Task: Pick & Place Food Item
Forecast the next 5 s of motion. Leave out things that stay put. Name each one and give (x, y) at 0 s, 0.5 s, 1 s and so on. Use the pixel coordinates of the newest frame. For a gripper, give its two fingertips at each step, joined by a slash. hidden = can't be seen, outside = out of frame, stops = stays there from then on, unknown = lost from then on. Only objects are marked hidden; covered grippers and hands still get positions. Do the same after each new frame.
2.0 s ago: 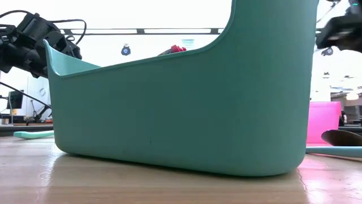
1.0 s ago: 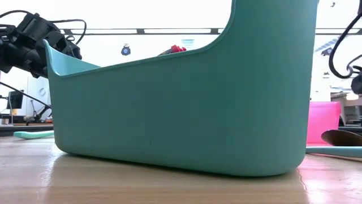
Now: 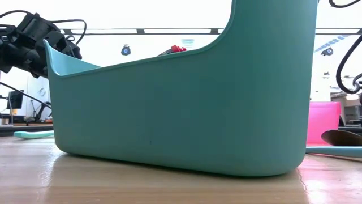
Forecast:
robot's right gripper: outside outside outside outside outside outside outside outside (313, 68)/(318, 70) (274, 82)/(278, 84) (272, 114)/(276, 115)

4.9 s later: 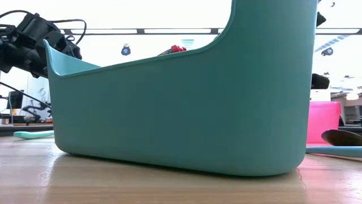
robot's right gripper: (272, 108)/(276, 109) (273, 129)/(277, 130) (268, 127)/(277, 129) (257, 109)/(269, 114) (266, 55)/(266, 65) (316, 27)/(299, 41) outside/(344, 65) outside/(354, 107) outside/(351, 132) outside/(353, 141) outside/(361, 143)

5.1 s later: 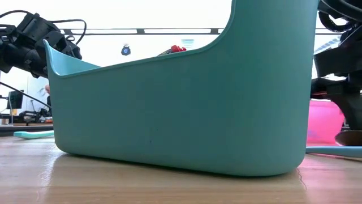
metal spoon: (359, 139) (356, 139) (351, 116) (338, 69) (320, 40) (316, 49) (317, 90) (320, 103) (318, 113) (314, 122) (310, 129)
robot's right gripper: outside outside outside (347, 61)/(346, 62) (289, 26)/(289, 26) (280, 50)/(281, 51) (288, 90)/(289, 90) (293, 115)/(294, 115) (293, 119)/(294, 119) (290, 119)/(291, 119) (286, 118)/(294, 120)

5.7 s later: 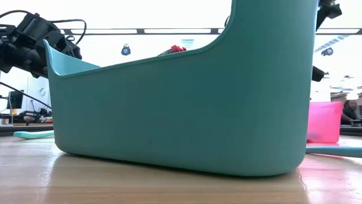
robot's right gripper: (258, 86)/(267, 91) (263, 51)/(271, 59) (326, 29)/(334, 37) (357, 40)/(361, 49) outside (333, 109)/(340, 110) (334, 109)/(345, 110) (337, 135)/(349, 134) (339, 152)/(354, 154) (359, 166)/outside outside

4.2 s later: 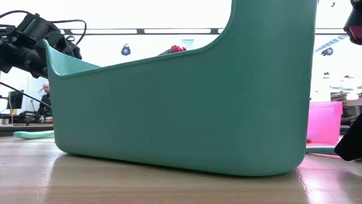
green plastic caddy: (189, 96) (185, 96) (182, 96) stops
pink plastic container: (313, 122) (313, 122) (313, 122) (313, 122) (313, 122) (313, 122) (313, 122) (313, 122) (311, 122) (308, 122) (306, 122)
metal spoon: (304, 140) (304, 140) (304, 140) (304, 140) (304, 140) (304, 140) (304, 140) (304, 140) (302, 140) (297, 140) (295, 140)
blue-handled utensil: (322, 151) (321, 151) (319, 146) (321, 121) (323, 95) (323, 75) (314, 76) (305, 77) (300, 93) (297, 119) (297, 134)
robot's right gripper: (345, 158)/(361, 159) outside outside outside outside (348, 56)/(351, 58) (314, 32)/(317, 35) (289, 74)/(293, 76) (278, 105)/(282, 106) (264, 117)/(273, 119) (256, 110)/(269, 115)

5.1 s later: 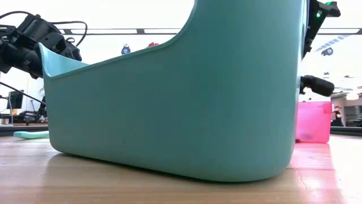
robot's left gripper: (106, 92)/(103, 76) (106, 92)/(103, 76) (105, 93)/(103, 77) (105, 93)/(103, 77) (105, 93)/(102, 77) (105, 93)/(103, 77) (105, 93)/(103, 77) (102, 96)/(105, 75) (114, 68)/(117, 46) (122, 82)/(136, 67) (88, 93)/(110, 86)
robot's right gripper: (255, 105)/(268, 110) (254, 53)/(264, 59) (266, 3)/(270, 12) outside (302, 7)/(293, 21) stops

